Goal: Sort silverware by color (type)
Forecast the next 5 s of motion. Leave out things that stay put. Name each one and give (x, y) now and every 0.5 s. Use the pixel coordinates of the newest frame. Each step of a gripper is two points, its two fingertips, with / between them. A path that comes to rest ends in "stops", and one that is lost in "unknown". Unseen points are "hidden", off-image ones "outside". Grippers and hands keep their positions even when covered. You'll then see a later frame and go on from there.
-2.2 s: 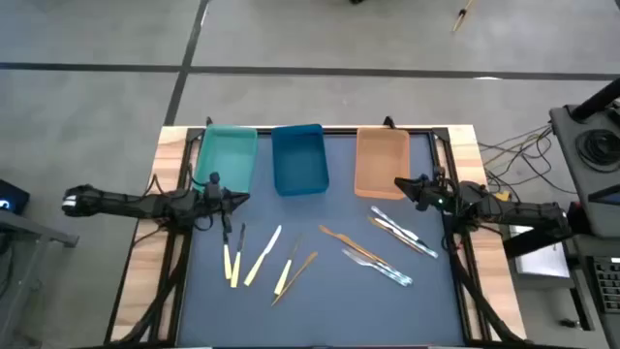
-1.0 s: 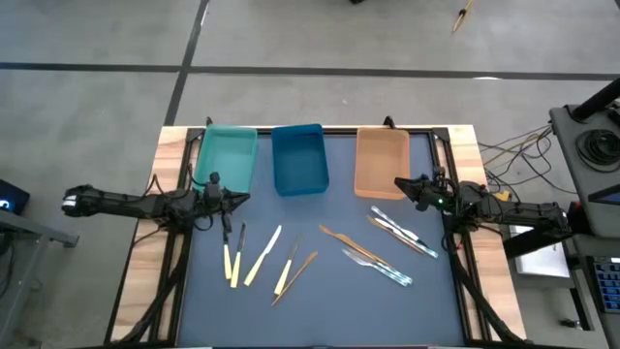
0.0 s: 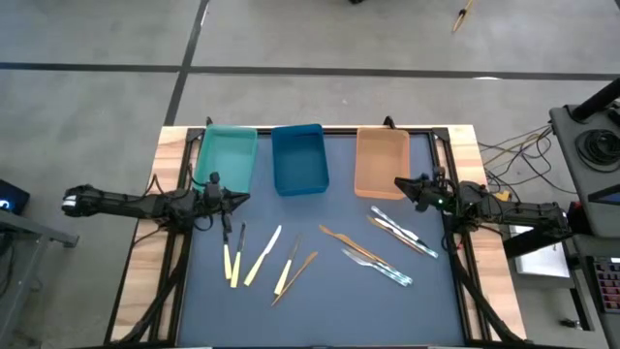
robot's left gripper: (250, 195)/(250, 195) (249, 191)/(249, 191) (241, 180)/(241, 180) (239, 178)/(239, 178) (231, 172)/(231, 172) (220, 166)/(220, 166) (223, 167)/(223, 167) stops
robot's right gripper: (391, 185)/(392, 182) (391, 185)/(392, 181) (388, 190)/(388, 187) (377, 193)/(380, 189) (368, 192)/(372, 187) (339, 200)/(343, 193) (329, 228)/(329, 220) (337, 244)/(337, 235) stops

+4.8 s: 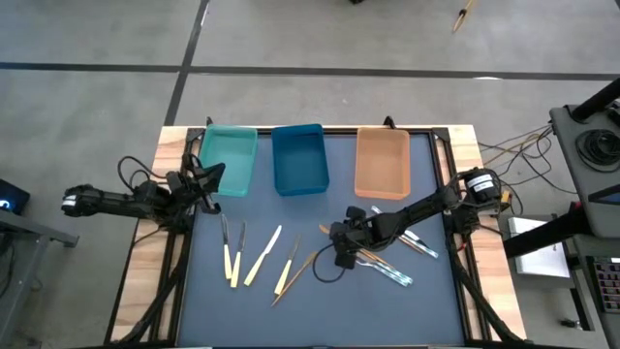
wooden fork: (348, 243) (348, 243) (348, 243) (341, 242) (322, 221) (303, 199) (288, 177) (289, 148) (299, 130) (301, 134) (303, 139)
robot's left gripper: (226, 165)/(226, 165) (226, 165)/(226, 165) (226, 165)/(226, 165) (225, 165)/(225, 165) (225, 165)/(225, 165) (225, 165)/(225, 165) (225, 165)/(225, 165) (227, 166)/(227, 166) (230, 168)/(230, 168) (212, 158)/(212, 158) (202, 154)/(202, 154)
robot's right gripper: (335, 241)/(337, 234) (336, 242)/(338, 236) (334, 239)/(335, 239) (326, 236)/(326, 236) (309, 220)/(309, 219) (290, 189)/(290, 189) (283, 169)/(284, 169) (286, 136)/(286, 136) (301, 122)/(301, 122) (309, 128)/(309, 128) (304, 132)/(304, 132)

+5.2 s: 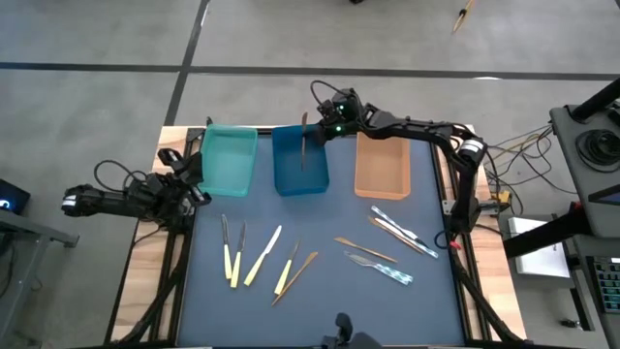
wooden fork: (304, 141) (304, 146) (303, 152) (302, 159) (298, 164) (290, 165) stops
robot's left gripper: (202, 154)/(202, 154) (202, 154)/(202, 154) (202, 154)/(202, 154) (202, 154)/(202, 154) (202, 154)/(202, 154) (207, 150)/(207, 150) (226, 156)/(226, 156) (246, 186)/(246, 186) (251, 191)/(251, 191) (267, 189)/(267, 189) (282, 190)/(282, 190)
robot's right gripper: (303, 135)/(303, 135) (303, 138)/(303, 138) (302, 143)/(302, 143) (302, 142)/(303, 141) (302, 143)/(304, 141) (302, 138)/(303, 136) (311, 138)/(311, 135) (326, 209)/(325, 205) (347, 249)/(346, 245) (357, 246)/(357, 242) (365, 242)/(365, 239)

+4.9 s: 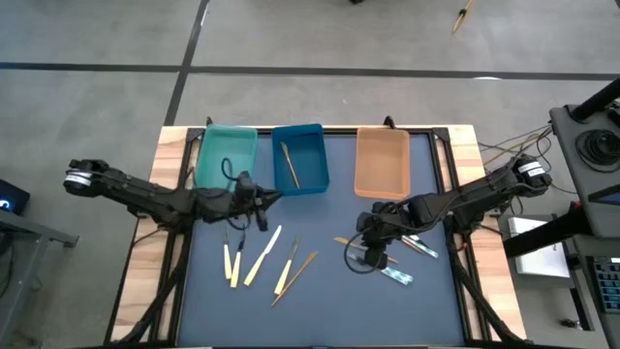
robot's left gripper: (283, 192)/(283, 192) (273, 178)/(273, 178) (272, 170)/(272, 170) (281, 196)/(281, 196) (264, 234)/(264, 234) (264, 256)/(264, 256) (265, 258)/(265, 258) (258, 256)/(261, 259) (253, 252)/(262, 260) stops
robot's right gripper: (362, 244)/(363, 241) (370, 220)/(372, 216) (376, 219)/(377, 216) (379, 216)/(381, 213) (362, 214)/(363, 210) (342, 212)/(343, 208) (349, 208)/(349, 204) stops

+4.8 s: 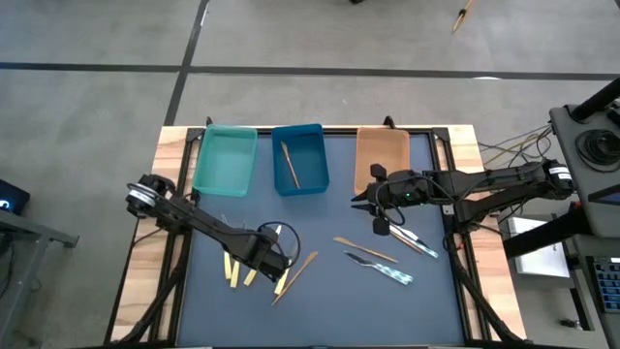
yellow-handled knife: (263, 256) (263, 256) (263, 256) (264, 257) (265, 257) (264, 256) (260, 239) (256, 217) (250, 192) (240, 164) (239, 135)
robot's left gripper: (254, 251)/(266, 261) (257, 253)/(268, 263) (259, 255)/(267, 262) (261, 257)/(264, 260) (262, 258)/(263, 259) (260, 257)/(261, 258) (258, 254)/(259, 255) (255, 220)/(255, 220) (247, 193)/(248, 193) (237, 165)/(237, 165) (237, 137)/(238, 138)

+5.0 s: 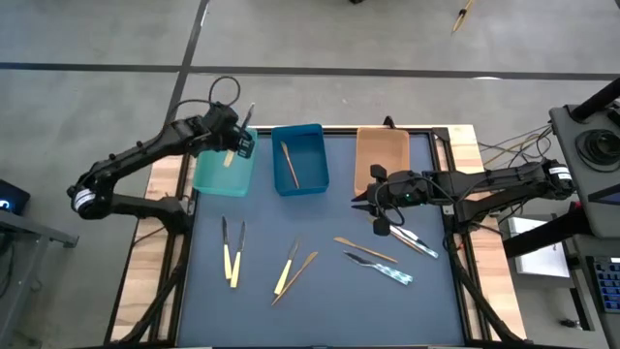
yellow-handled knife: (239, 135) (234, 137) (229, 139) (224, 141) (224, 147) (225, 154) (225, 157) stops
robot's left gripper: (237, 137)/(238, 138) (225, 131)/(225, 132) (222, 141)/(223, 141) (222, 143)/(223, 143) (223, 150)/(223, 150) (223, 158)/(224, 158) stops

